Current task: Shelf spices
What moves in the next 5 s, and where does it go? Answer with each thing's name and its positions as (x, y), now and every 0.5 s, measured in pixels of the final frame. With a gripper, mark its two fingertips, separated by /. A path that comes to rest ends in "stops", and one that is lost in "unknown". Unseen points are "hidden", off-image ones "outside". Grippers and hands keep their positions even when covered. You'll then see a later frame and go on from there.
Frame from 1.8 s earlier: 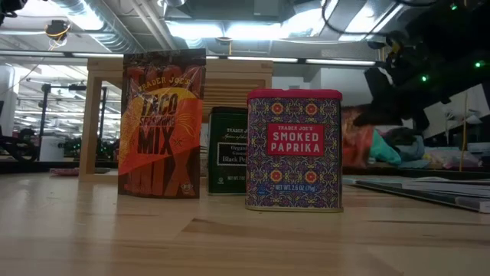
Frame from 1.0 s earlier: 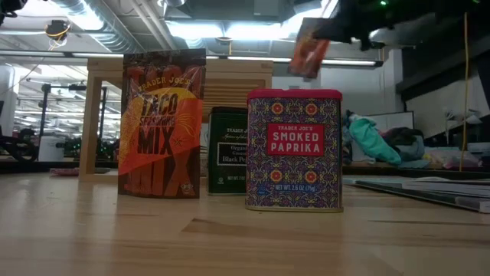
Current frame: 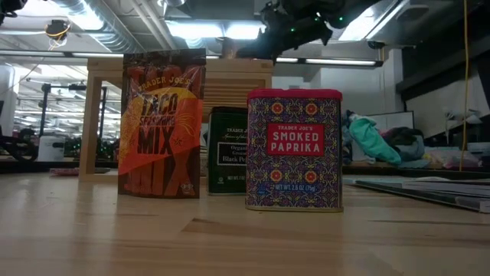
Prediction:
orange seasoning pouch: (235, 61) (236, 68) (237, 72) stops
robot's right gripper: (237, 52)/(237, 52) (236, 60)/(236, 60) (237, 64)/(238, 65) (236, 61)/(238, 67) (235, 58)/(238, 68) (235, 55)/(237, 66) (233, 52)/(235, 64) (233, 54)/(235, 65) (232, 52)/(235, 63) stops

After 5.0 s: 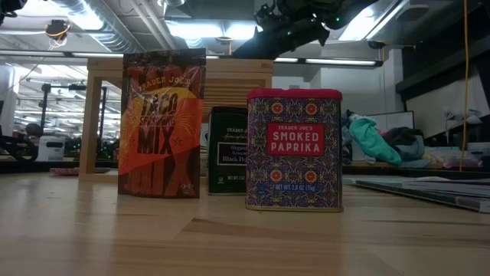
robot's right gripper: (232, 53)/(235, 61) (234, 57)/(237, 66) (235, 61)/(237, 65) (236, 64)/(237, 64) (234, 58)/(234, 58) (237, 65)/(237, 65) (239, 68)/(239, 68) (239, 68)/(239, 68) (239, 69)/(239, 69) (239, 69)/(239, 70) (236, 64)/(240, 69)

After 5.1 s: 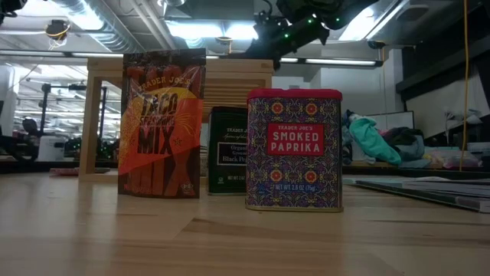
robot's right gripper: (235, 62)/(239, 66) (233, 56)/(238, 60) (233, 52)/(238, 55) (234, 32)/(239, 36) outside/(215, 10) outside (161, 7)/(179, 34) (151, 16)/(172, 47) (154, 58)/(177, 82) (161, 74)/(182, 90) (174, 80)/(175, 81)

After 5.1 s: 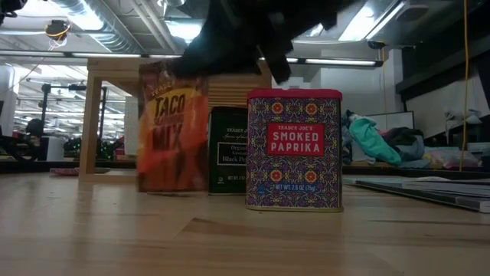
taco seasoning mix pouch: (173, 126) (196, 57) (219, 18) (236, 56) (234, 67) stops
robot's right gripper: (174, 74)/(176, 75) outside outside (237, 31)/(237, 31) (233, 46)/(233, 46) (234, 46)/(235, 46) (232, 45)/(233, 45) (231, 43)/(233, 45) (228, 38)/(235, 44) (225, 13)/(232, 19) outside

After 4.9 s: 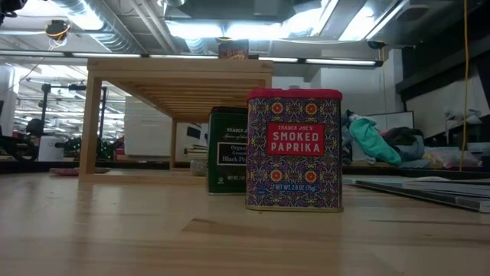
robot's left gripper: outside outside outside outside outside outside outside outside (54, 5)/outside (54, 8)/outside (40, 65)/outside
robot's right gripper: outside outside outside outside outside outside outside (308, 32)/(304, 45) (292, 70)/(289, 83) (263, 94)/(261, 105) (263, 96)/(260, 107)

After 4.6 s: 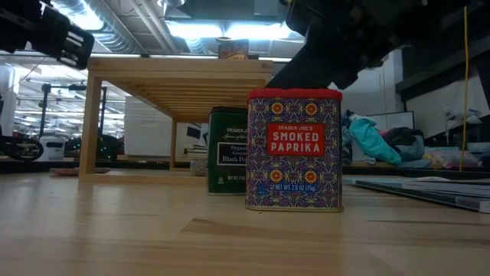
green black pepper tin: (238, 151) (238, 151) (238, 151) (235, 150) (235, 150) (234, 150) (234, 150) (233, 150) (232, 149) (223, 130) (210, 100)
robot's left gripper: (53, 16)/outside (34, 79)/outside (25, 103)/outside stops
robot's right gripper: (262, 94)/(259, 106) (261, 97)/(259, 107) (253, 106)/(254, 117) (252, 109)/(251, 121) (250, 107)/(249, 118) (250, 104)/(248, 116) (244, 111)/(244, 121) (237, 117)/(237, 129) (229, 126)/(233, 137) (221, 113)/(224, 123) (213, 77)/(214, 91)

